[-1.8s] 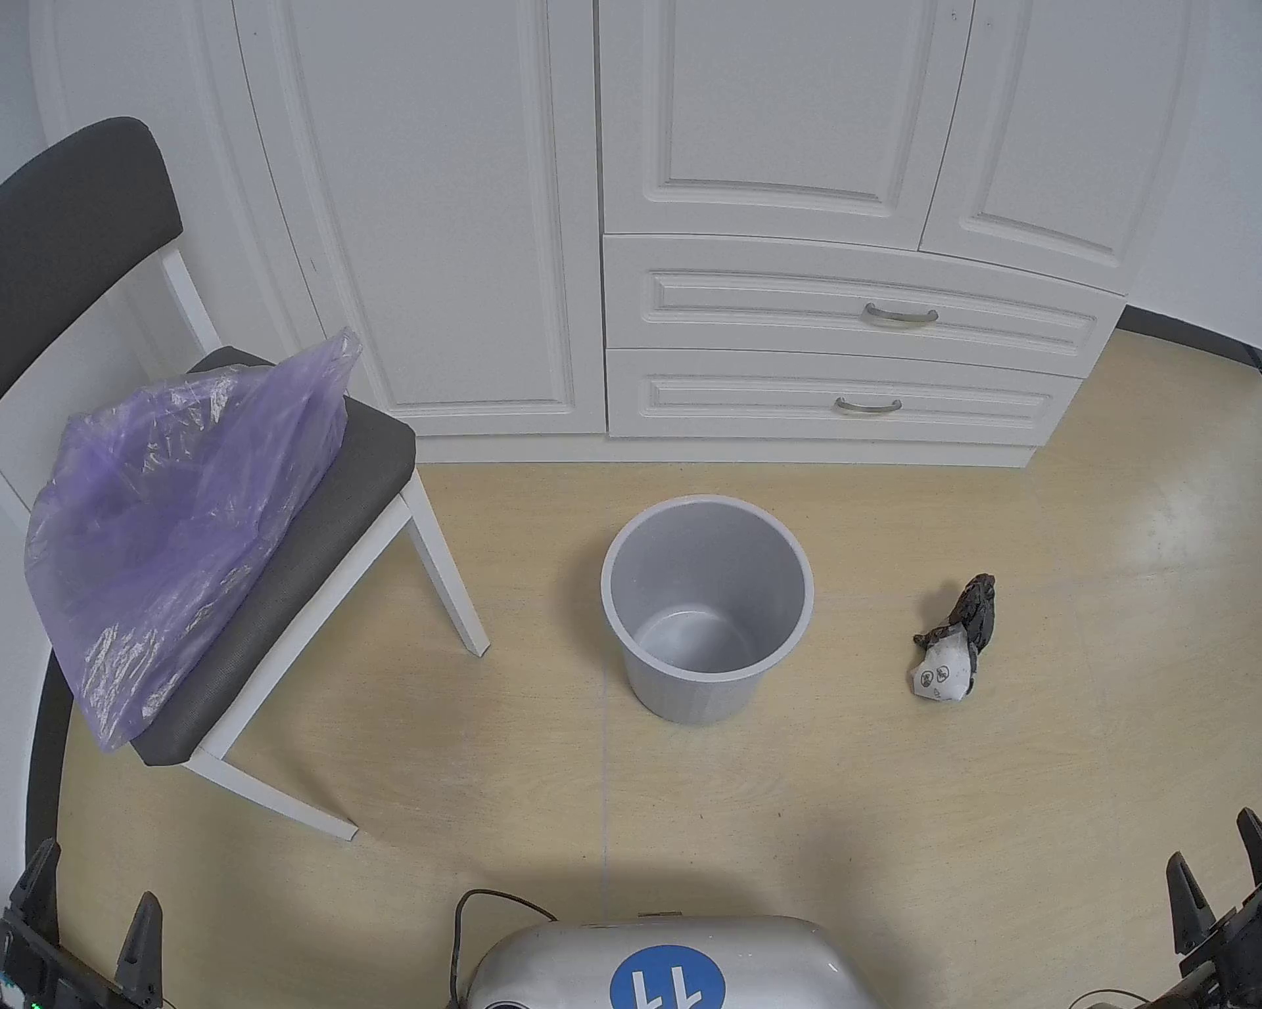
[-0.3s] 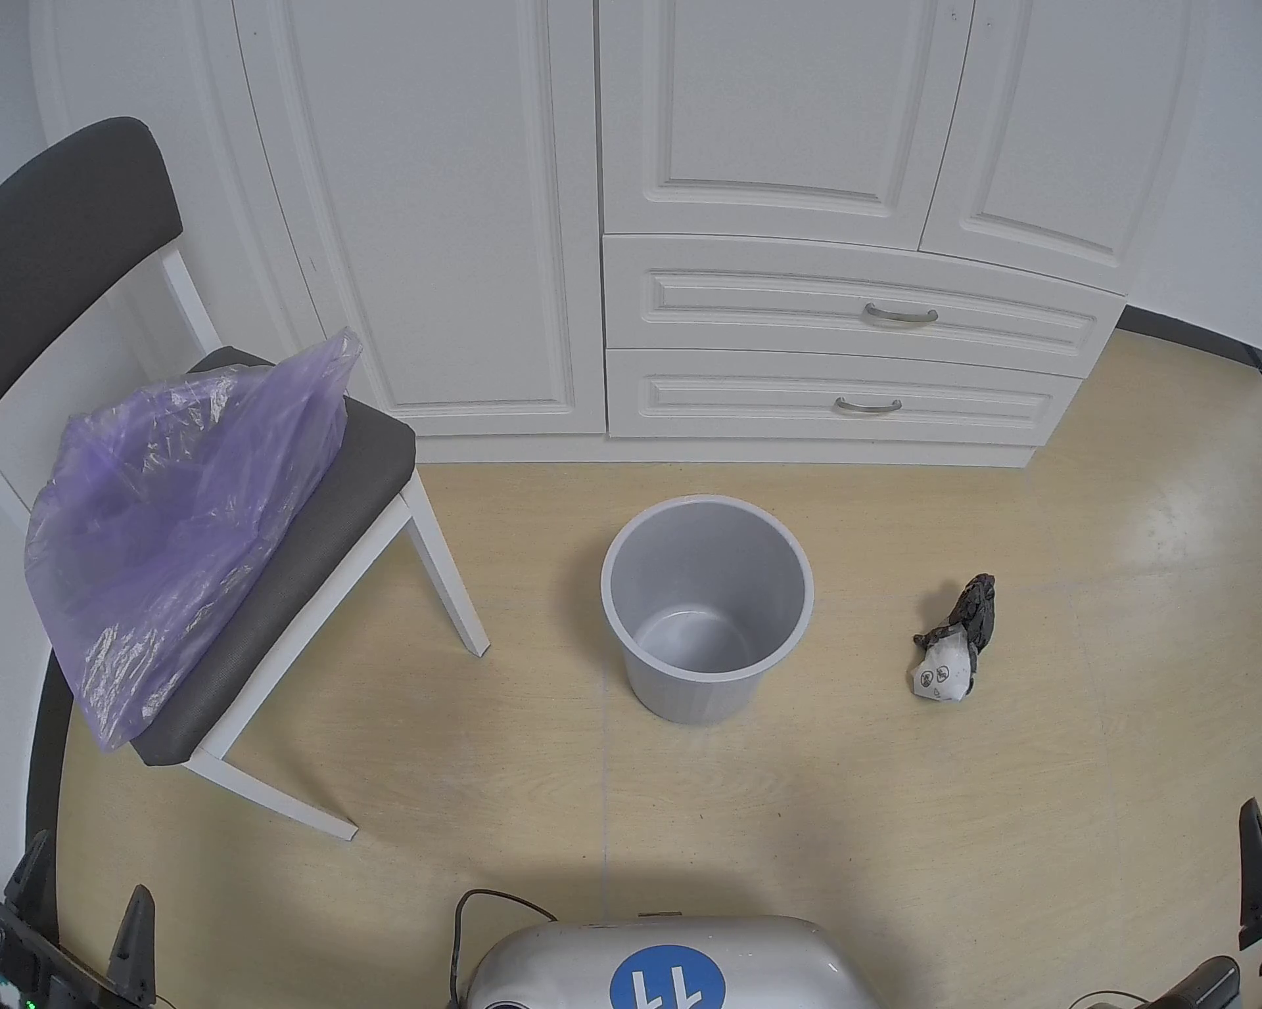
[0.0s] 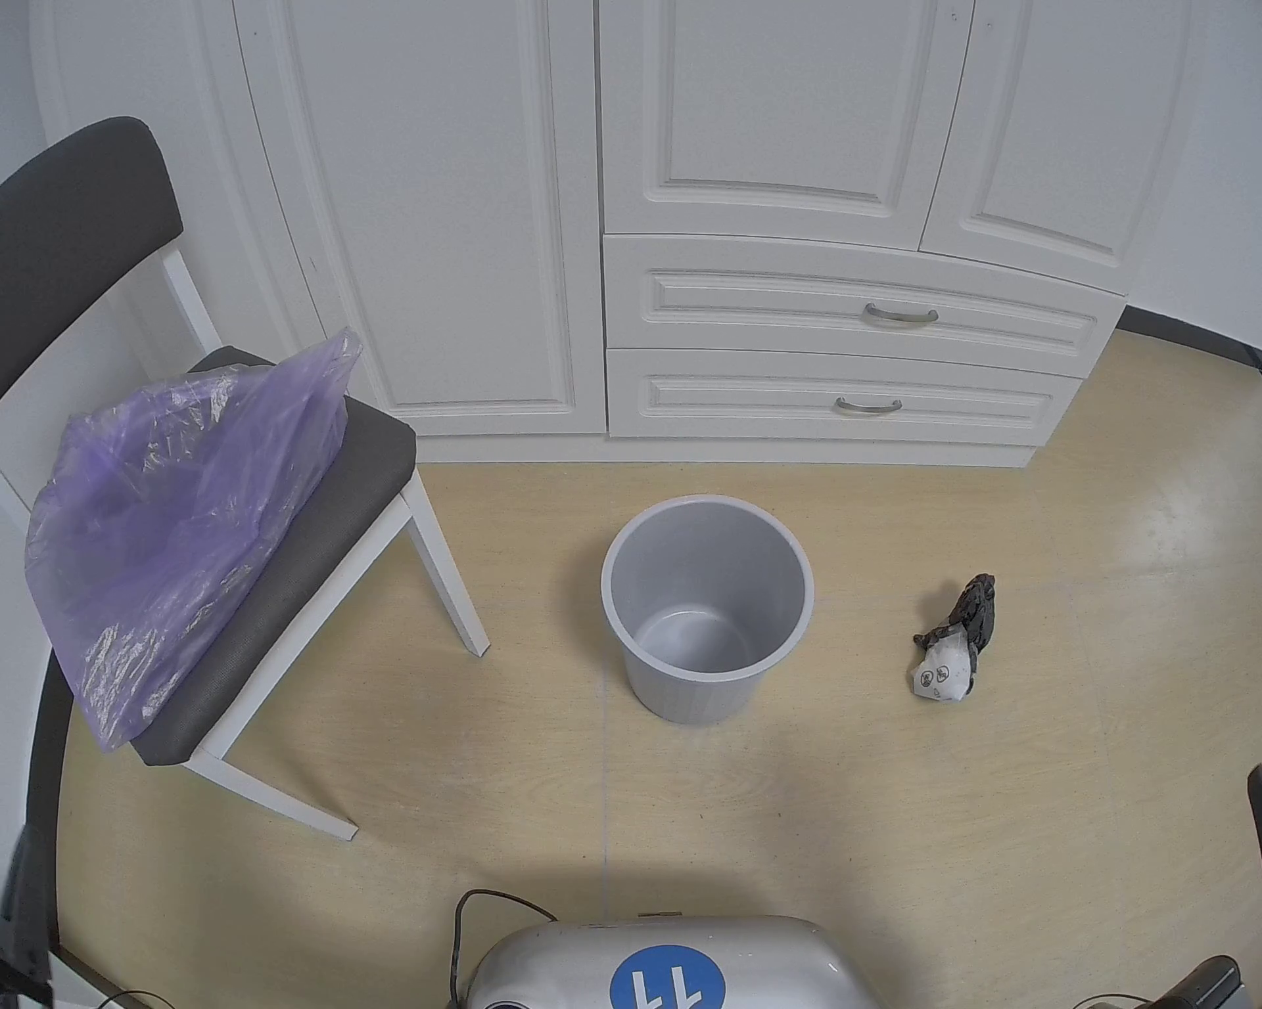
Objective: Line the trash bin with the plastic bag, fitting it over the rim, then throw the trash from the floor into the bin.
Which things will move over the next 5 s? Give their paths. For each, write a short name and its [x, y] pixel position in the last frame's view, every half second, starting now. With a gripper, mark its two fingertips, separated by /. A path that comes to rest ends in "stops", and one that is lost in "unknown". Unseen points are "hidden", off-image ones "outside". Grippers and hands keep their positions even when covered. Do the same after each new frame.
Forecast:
robot's left gripper: outside/[34, 832] outside/[28, 647] [59, 540]/[153, 630] [112, 565]/[205, 644] [113, 551]/[196, 634] [103, 525]/[181, 605] [62, 501]/[146, 583] [70, 504]/[151, 585] [92, 493]/[172, 571] [99, 478]/[177, 553] [131, 514]/[142, 525]
robot's right gripper: [1255, 771]/outside [1205, 639]/[1252, 604] [1168, 612]/[1220, 588] [1144, 620]/[1199, 597] [1132, 599]/[1188, 579] stops

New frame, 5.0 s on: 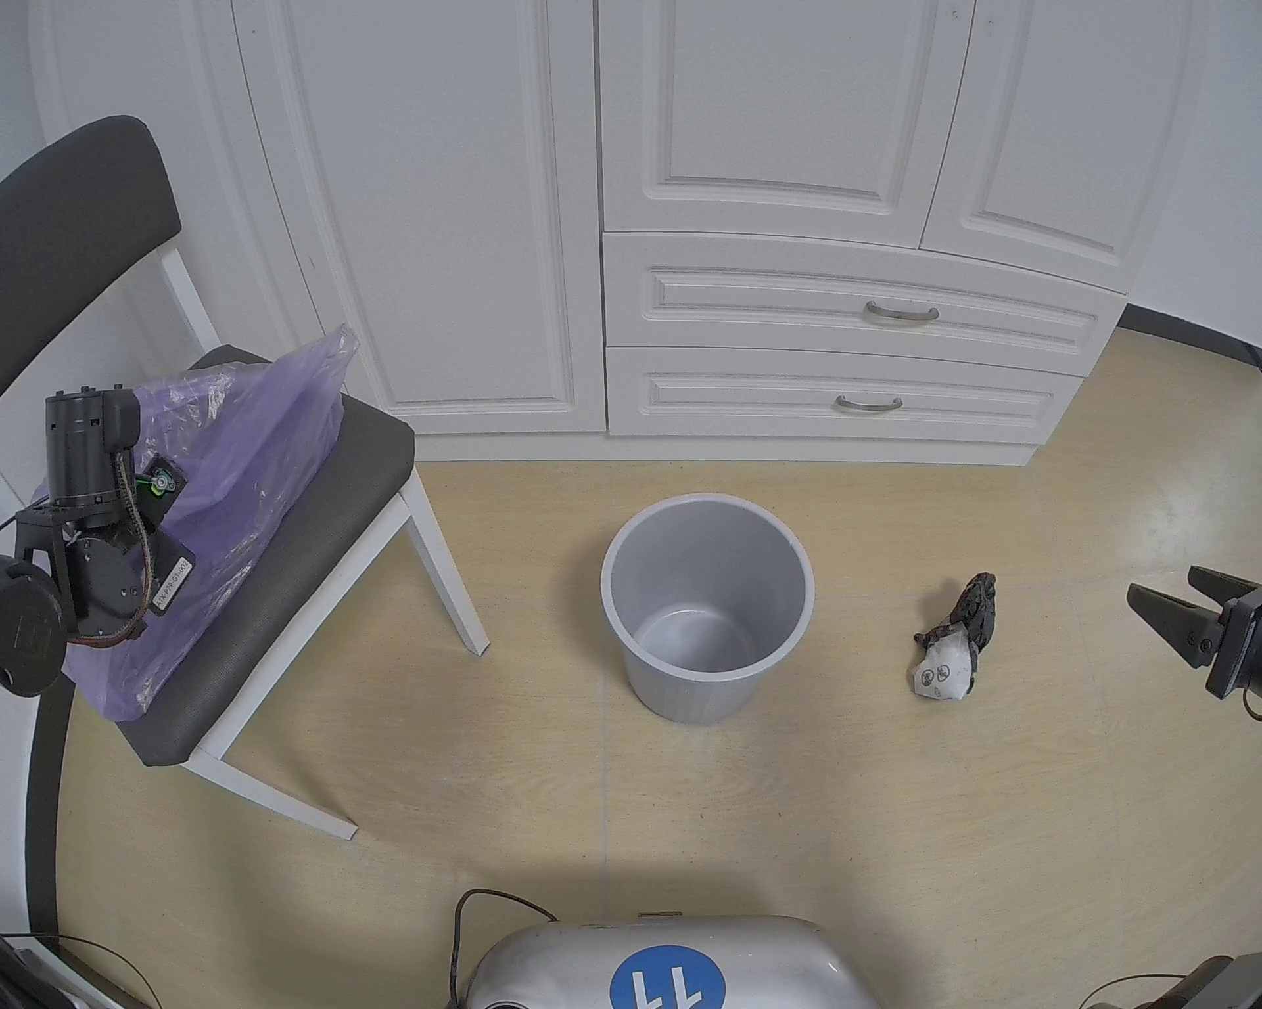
purple plastic bag: [176, 504] [193, 512] [216, 541] [238, 569] [261, 591] [284, 589] [306, 588] [304, 591] [285, 599] [266, 606] [260, 608]
robot's left gripper: [131, 514]/[142, 525] [98, 510]/[104, 512] [99, 591]/[105, 591] [146, 639]/[151, 639] [167, 554]/[172, 554] [181, 473]/[186, 474] [148, 408]/[152, 407] [107, 380]/[109, 379] stops
robot's right gripper: [1134, 592]/[1191, 575] [1126, 604]/[1183, 582] [1115, 621]/[1173, 594] [1110, 631]/[1170, 601] [1077, 630]/[1142, 595] [895, 627]/[984, 588] [677, 753]/[787, 719] [536, 841]/[644, 816] [478, 865]/[579, 852] [484, 971]/[577, 943] [403, 942]/[497, 915]

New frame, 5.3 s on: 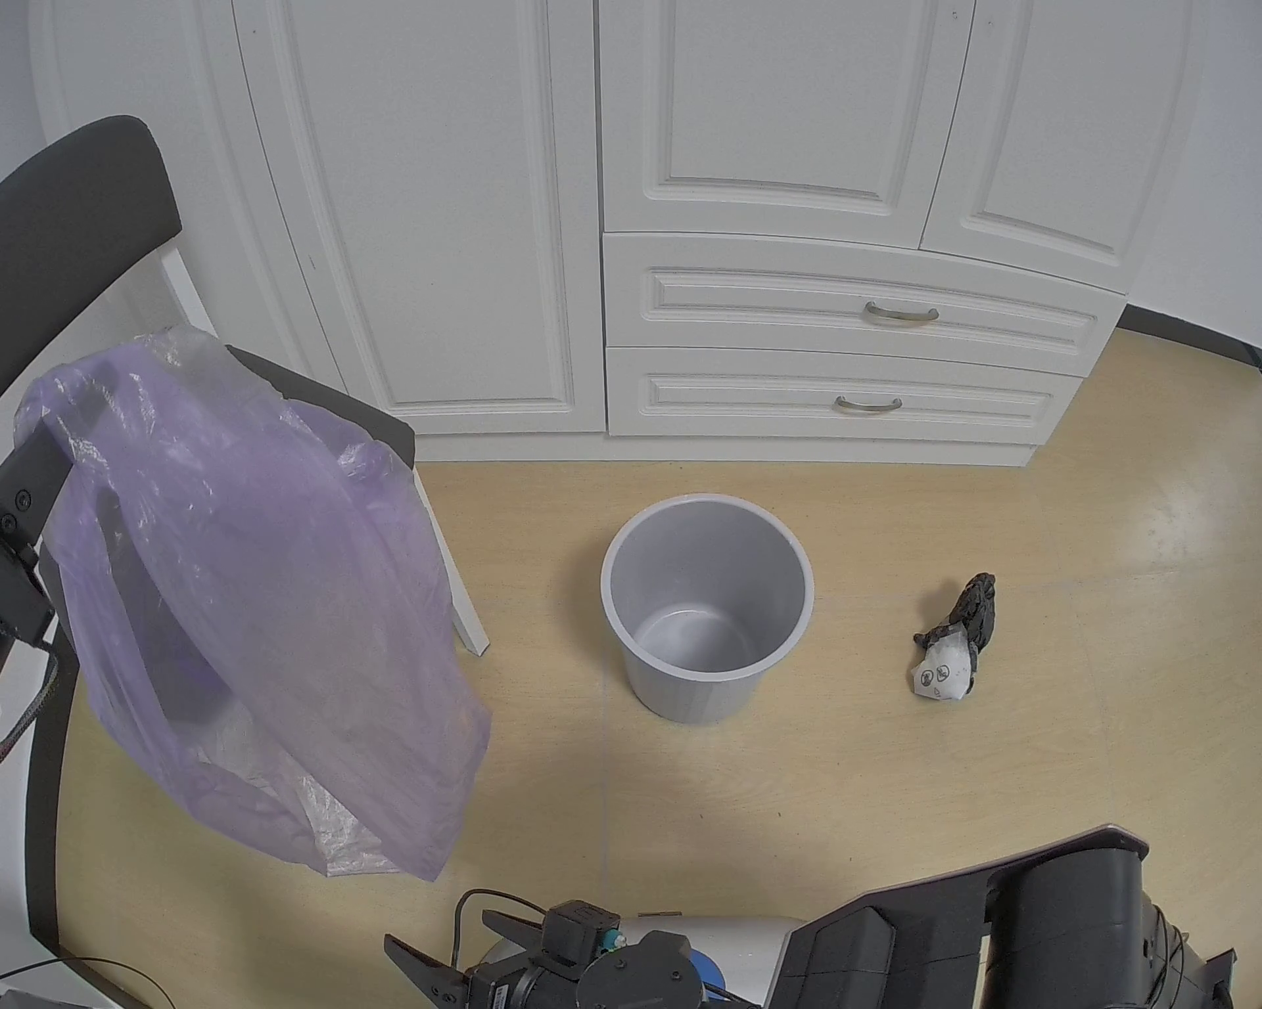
purple plastic bag: [258, 609] [270, 617] [268, 577] [287, 519] [305, 533] [300, 551] [289, 550] [278, 548] [270, 540] [272, 558] [272, 554]
robot's left gripper: [106, 378]/[109, 377] [112, 382]/[115, 381] [103, 367]/[106, 366] [82, 352]/[84, 350] [86, 354]/[89, 353] [62, 306]/[63, 303] [62, 292]/[63, 289] [66, 295]/[68, 292] stops
robot's right gripper: [388, 942]/[483, 917] [373, 853]/[474, 848] [441, 747]/[543, 765] [496, 626]/[594, 656] [510, 617]/[594, 656] [515, 671]/[589, 695] [511, 705]/[587, 724] [486, 738]/[567, 751] [491, 742]/[560, 752] [514, 766]/[518, 766] [513, 765]/[517, 765]

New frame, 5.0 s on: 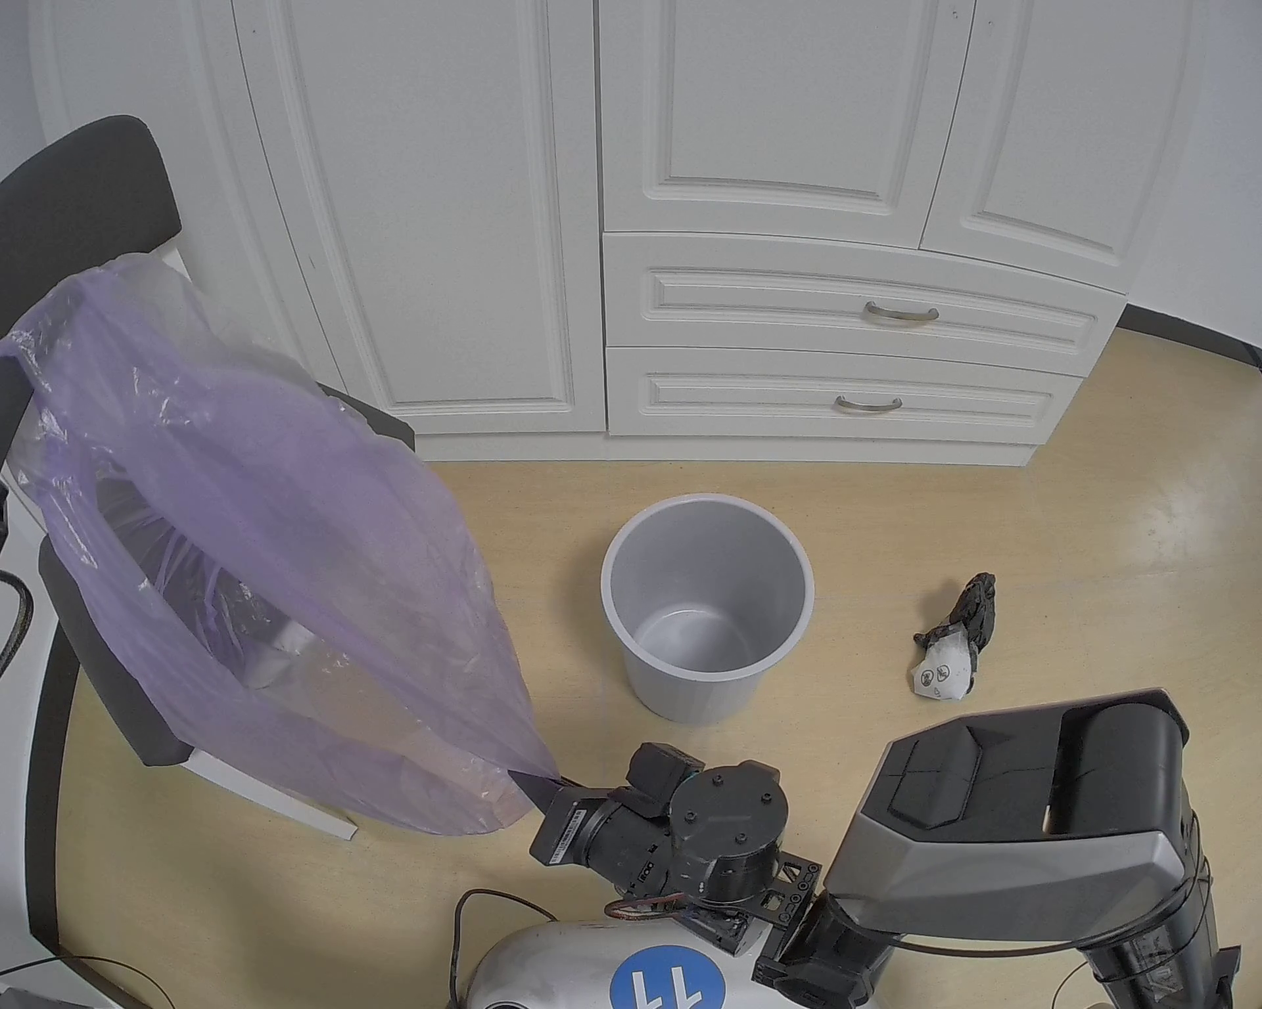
purple plastic bag: [272, 554] [267, 549] [263, 546] [248, 548] [246, 550] [245, 516] [248, 503] [266, 508] [404, 530] [571, 554] [738, 577]
robot's left gripper: [73, 298]/[75, 295] [74, 298]/[75, 295] [74, 298]/[75, 295] [62, 275]/[63, 271] [73, 272]/[75, 268] [75, 273]/[77, 269] [72, 264]/[74, 260] [76, 269]/[77, 266] [227, 468]/[231, 469] [424, 583]/[430, 584] [502, 517]/[507, 517]
robot's right gripper: [513, 765]/[517, 765] [464, 736]/[550, 748] [436, 750]/[537, 751] [421, 833]/[529, 812] [412, 815]/[524, 799] [411, 741]/[528, 738] [421, 707]/[535, 710] [508, 683]/[513, 683] [708, 533]/[713, 533] [906, 473]/[910, 472] [980, 505]/[984, 503]

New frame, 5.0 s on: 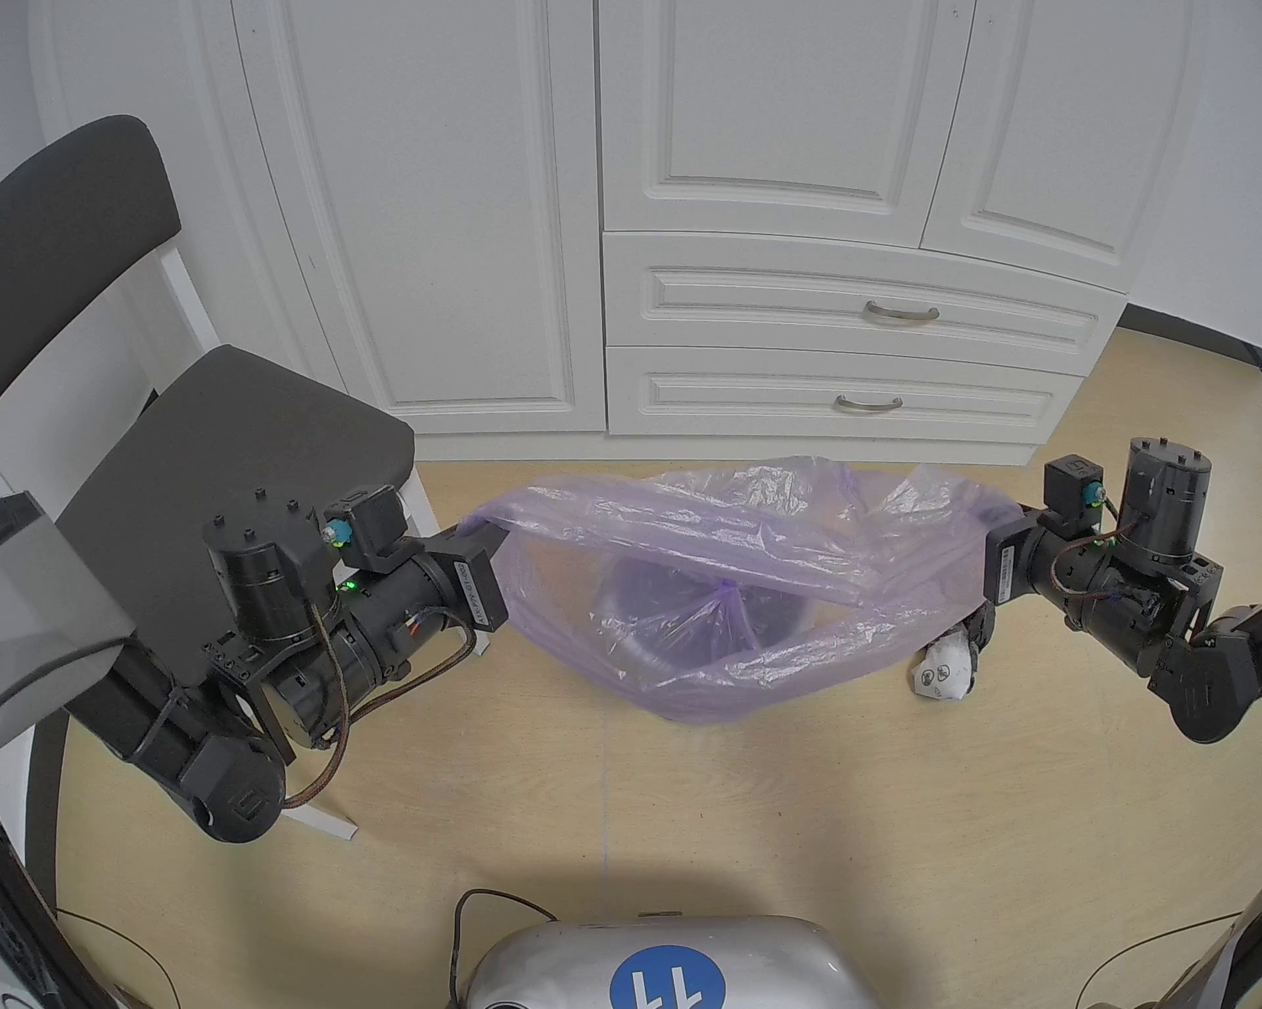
purple plastic bag: [738, 577] [743, 544] [736, 544] [738, 550] [747, 564] [769, 617] [775, 591] [769, 569] [767, 570] [763, 580] [758, 598]
robot's left gripper: [502, 517]/[507, 517] [469, 488]/[475, 488] [452, 468]/[457, 468] [534, 452]/[540, 452] [741, 525]/[748, 528] [756, 522]/[763, 524] [720, 456]/[726, 456] [710, 474]/[716, 474] [693, 482]/[699, 482] [695, 481]/[701, 480] [710, 462]/[716, 461]
robot's right gripper: [980, 505]/[984, 503] [1011, 535]/[1016, 533] [1022, 552]/[1026, 549] [987, 450]/[992, 448] [893, 483]/[898, 481] [815, 488]/[820, 486] [814, 473]/[819, 472] [804, 462]/[809, 461] [783, 469]/[787, 469] [783, 473]/[788, 473] [796, 480]/[801, 481]

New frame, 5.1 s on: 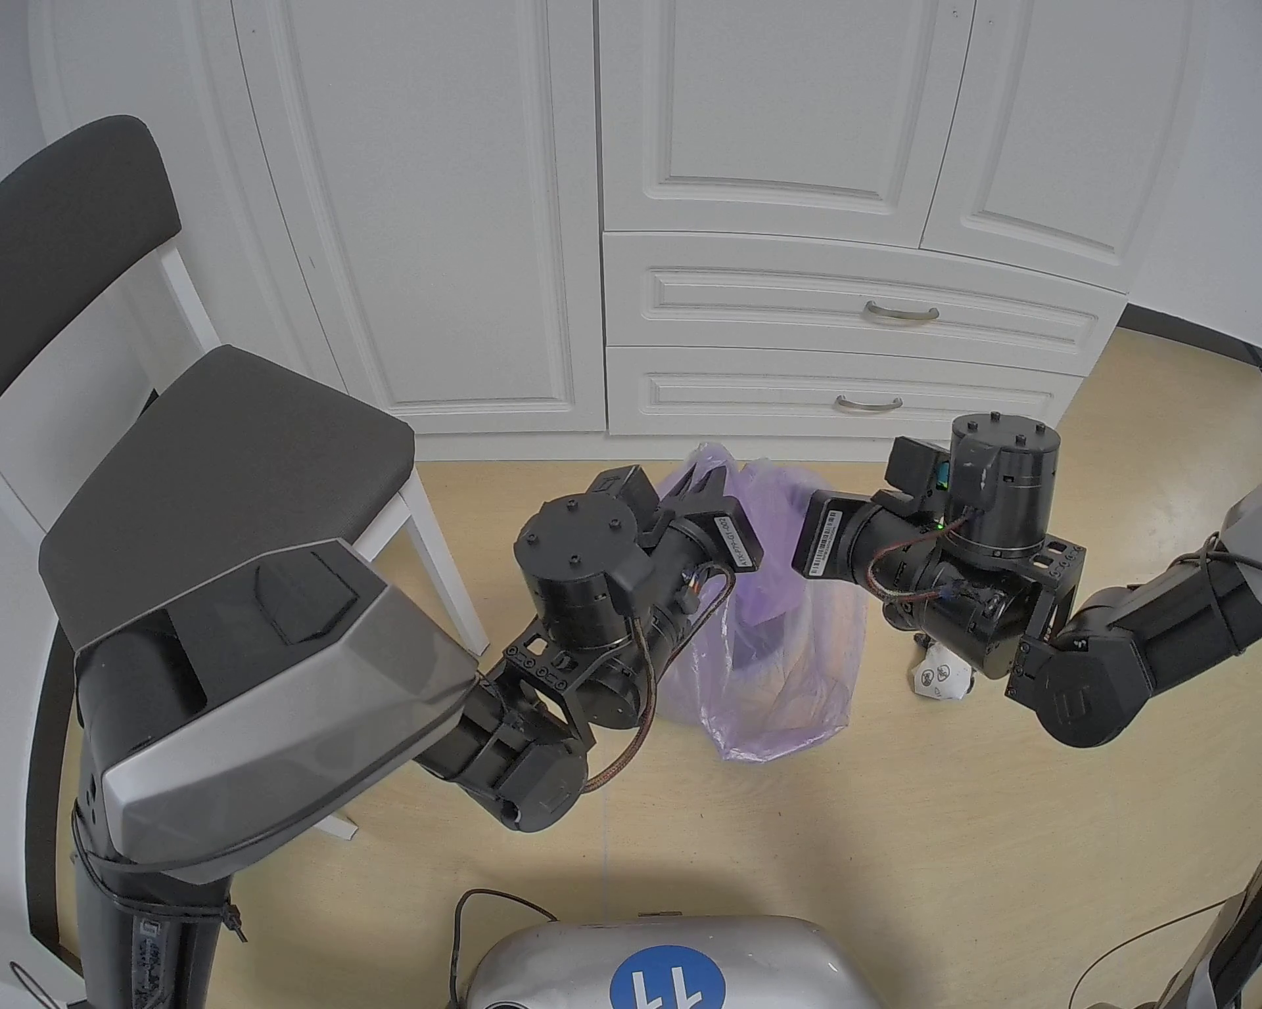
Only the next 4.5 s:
purple plastic bag: [757, 601] [750, 580] [744, 559] [735, 548] [726, 553] [716, 558] [724, 579] stops
robot's left gripper: [710, 465]/[716, 464] [648, 432]/[653, 429] [602, 430]/[606, 427] [643, 478]/[647, 475] [653, 521]/[657, 519] [611, 453]/[615, 451] [639, 501]/[644, 499] [640, 528]/[644, 527] [628, 511]/[633, 511] [594, 498]/[599, 498]
robot's right gripper: [797, 494]/[802, 494] [813, 452]/[817, 454] [836, 427]/[840, 430] [795, 444]/[798, 447] [766, 477]/[769, 479] [772, 450]/[775, 452] [786, 476]/[789, 478] [790, 495]/[793, 497] [816, 486]/[820, 487] [851, 527]/[855, 527]

